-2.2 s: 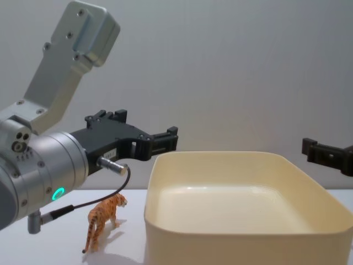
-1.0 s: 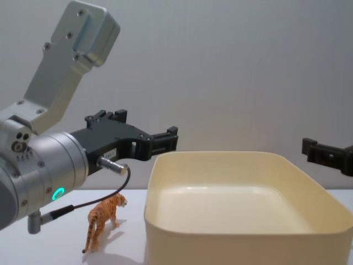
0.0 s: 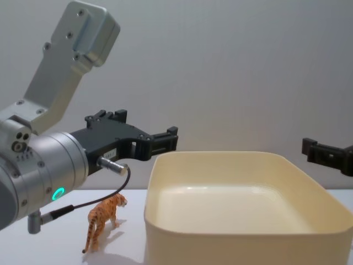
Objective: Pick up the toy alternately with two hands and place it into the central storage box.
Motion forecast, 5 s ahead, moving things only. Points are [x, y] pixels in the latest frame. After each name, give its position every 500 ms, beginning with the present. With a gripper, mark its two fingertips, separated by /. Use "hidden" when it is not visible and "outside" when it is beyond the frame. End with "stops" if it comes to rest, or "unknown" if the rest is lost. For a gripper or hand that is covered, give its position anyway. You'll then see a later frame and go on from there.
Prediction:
dark brown toy bear: hidden hidden hidden hidden hidden hidden hidden hidden hidden [309, 141] [296, 180]
right gripper: [306, 146]/[352, 138] [314, 148]/[352, 140] [352, 157]/[352, 149] outside outside outside outside outside outside [299, 150]/[314, 146] [277, 150]/[304, 144]

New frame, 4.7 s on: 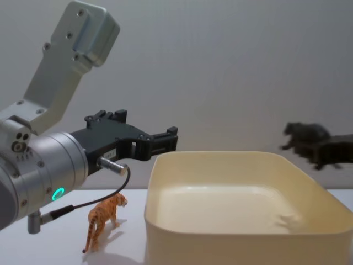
dark brown toy bear: [309, 141] [288, 205] [278, 223] stops
right gripper: [299, 150]/[314, 146] [263, 150]/[297, 143] [299, 142]/[337, 139] outside outside outside outside outside outside outside outside

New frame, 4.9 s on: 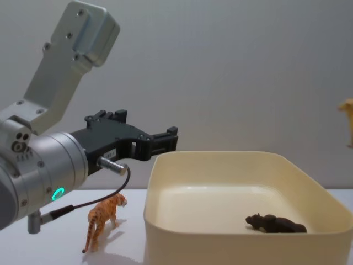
orange toy tiger: [105, 216] [105, 216] [105, 216] [105, 216] [105, 216] [105, 216] [105, 216] [105, 216] [107, 216] [109, 196] [118, 169]
yellow toy lioness: [352, 119] [293, 132] [262, 209] [264, 211] stops
left gripper: [173, 136]/[122, 118] [173, 136]/[122, 118] [173, 136]/[122, 118] [161, 147]/[110, 131] [149, 162]/[98, 149] [140, 189]/[92, 179] [133, 208]/[88, 201] [127, 217]/[89, 211] [118, 219]/[100, 216] [119, 199]/[105, 196] [127, 174]/[114, 170]
right gripper: outside [288, 135]/[310, 132] [255, 139]/[287, 134] [249, 139]/[281, 134] [244, 140]/[276, 134] stops

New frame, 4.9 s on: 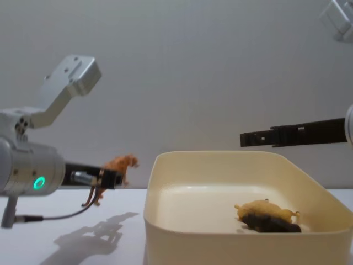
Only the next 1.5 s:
orange toy tiger: [111, 175] [144, 147] [168, 129] [190, 173]
left gripper: [121, 179]/[108, 175] [150, 153]/[138, 148] [173, 135]/[162, 130] [189, 133]/[168, 121]

